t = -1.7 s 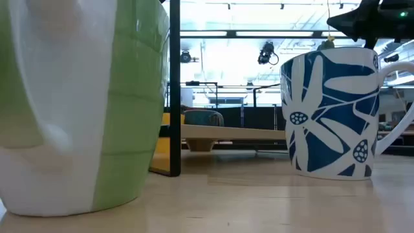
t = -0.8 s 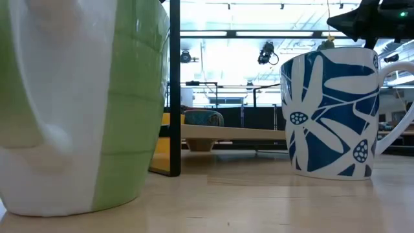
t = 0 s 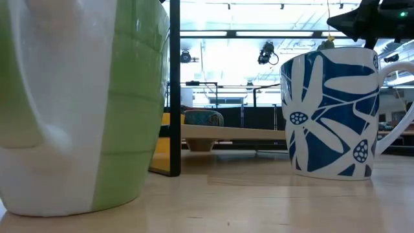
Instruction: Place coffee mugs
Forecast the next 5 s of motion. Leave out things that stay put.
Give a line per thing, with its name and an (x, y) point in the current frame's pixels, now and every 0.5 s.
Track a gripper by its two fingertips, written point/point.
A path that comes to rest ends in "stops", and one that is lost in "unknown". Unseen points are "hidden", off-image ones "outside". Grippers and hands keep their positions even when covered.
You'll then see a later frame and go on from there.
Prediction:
robot's left gripper: (107, 31)/(102, 28) (103, 15)/(97, 7) (101, 10)/(94, 0) (102, 5)/outside (108, 16)/(104, 6) (116, 30)/(114, 20) (122, 31)/(120, 24) (121, 28)/(118, 19) (121, 32)/(119, 23) (121, 32)/(119, 23) (122, 34)/(120, 26)
robot's right gripper: (327, 21)/(327, 21) (327, 21)/(327, 21) (327, 19)/(327, 19) (328, 5)/(328, 5) (322, 11)/(322, 11) (294, 25)/(294, 25) (279, 19)/(279, 20) (278, 19)/(277, 23) (288, 12)/(284, 19) (299, 0)/(294, 10) outside/(310, 8)

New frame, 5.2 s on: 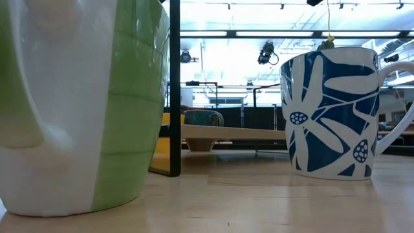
blue and white floral mug: (338, 113) (338, 113) (338, 113) (341, 113) (349, 106) (333, 78) (323, 85) (313, 92) (306, 100) (306, 104) (303, 104)
robot's left gripper: (122, 34)/(120, 26) (122, 34)/(120, 27) (122, 34)/(120, 27) (122, 35)/(120, 27) (122, 35)/(120, 27) (123, 38)/(123, 31) (128, 44)/(128, 38) (127, 41)/(126, 34) stops
robot's right gripper: outside/(311, 7) outside/(311, 14) (369, 54)/(334, 67) (377, 89)/(346, 93) (377, 101)/(372, 101) (337, 61)/(334, 62) (303, 68)/(301, 69) (306, 83)/(304, 83) (313, 92)/(312, 93) (310, 96)/(308, 96) (309, 96)/(307, 96)

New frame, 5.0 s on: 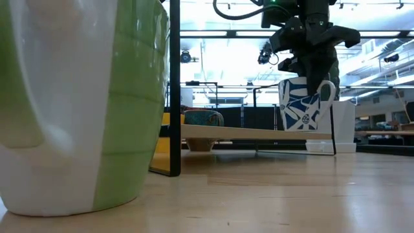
yellow mug: (166, 133) (166, 133) (166, 133) (166, 133) (166, 133) (166, 133) (166, 133) (166, 133) (166, 133) (163, 132) (164, 114)
robot's left gripper: (127, 40)/(126, 33) (127, 40)/(127, 32) (135, 35)/(135, 27) (146, 46)/(148, 40) (156, 59)/(158, 54) (174, 74)/(175, 73) (163, 103)/(158, 105) (167, 107)/(155, 112) (162, 126)/(152, 129) (155, 130)/(154, 131) (155, 119)/(153, 120)
robot's right gripper: (309, 96)/(307, 96) (310, 97)/(304, 98) (304, 82)/(297, 84) (310, 77)/(302, 80) (309, 48)/(302, 53) (299, 23)/(293, 29) (296, 12)/(290, 19) (292, 13)/(286, 20) stops

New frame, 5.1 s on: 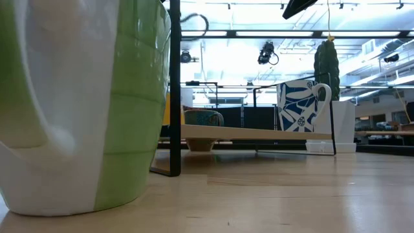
yellow mug: (165, 109) (195, 67) (220, 64) (243, 87) (252, 102) (254, 107) (259, 108) (261, 110) stops
robot's left gripper: (157, 113)/(155, 114) (182, 70)/(181, 70) (218, 63)/(217, 64) (239, 86)/(239, 86) (243, 107)/(242, 107) (247, 112)/(245, 113) (253, 108)/(251, 111) (255, 98)/(251, 102) (248, 78)/(245, 81) (237, 83)/(238, 82) (239, 95)/(243, 94)
robot's right gripper: (292, 10)/(285, 18) (292, 9)/(286, 18) (303, 5)/(296, 13) outside outside outside outside outside outside outside outside

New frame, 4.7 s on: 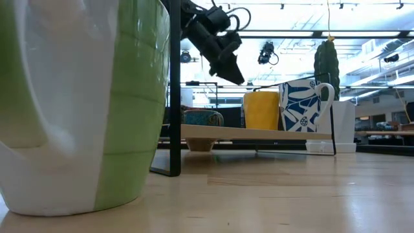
pink ribbed mug: hidden hidden hidden hidden hidden hidden hidden hidden (396, 88) (328, 76) (306, 85)
robot's left gripper: (240, 88)/(243, 86) (233, 94)/(235, 93) (239, 71)/(239, 71) (251, 63)/(249, 63) (245, 37)/(244, 36) (220, 26)/(219, 25) (219, 27)/(219, 25) (220, 27)/(219, 24) (222, 24)/(222, 20) (195, 25)/(194, 18) (189, 25)/(189, 17)
robot's right gripper: outside outside outside/(336, 5) outside/(394, 6) outside outside outside outside outside (337, 67)/(332, 68) (307, 79)/(303, 80)

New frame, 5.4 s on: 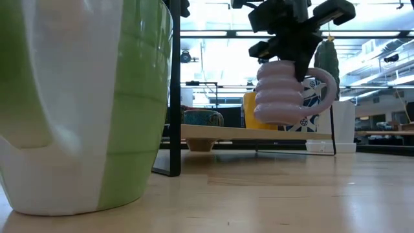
pink ribbed mug: (289, 93) (289, 95) (287, 102) stops
robot's left gripper: (190, 25)/(189, 17) (190, 24)/(190, 16) (193, 23)/(192, 14) (191, 23)/(191, 16) (184, 57)/(183, 56) (180, 70)/(181, 68) (140, 74)/(140, 71) (137, 92)/(140, 91) (134, 113)/(139, 113) (134, 127)/(138, 127) (138, 127)/(139, 127)
robot's right gripper: (298, 83)/(295, 84) (299, 83)/(296, 84) (297, 93)/(293, 94) (299, 90)/(289, 93) (308, 56)/(296, 62) (325, 19)/(312, 30) (342, 30)/(328, 39) (344, 39)/(326, 46) (331, 36)/(314, 43) stops

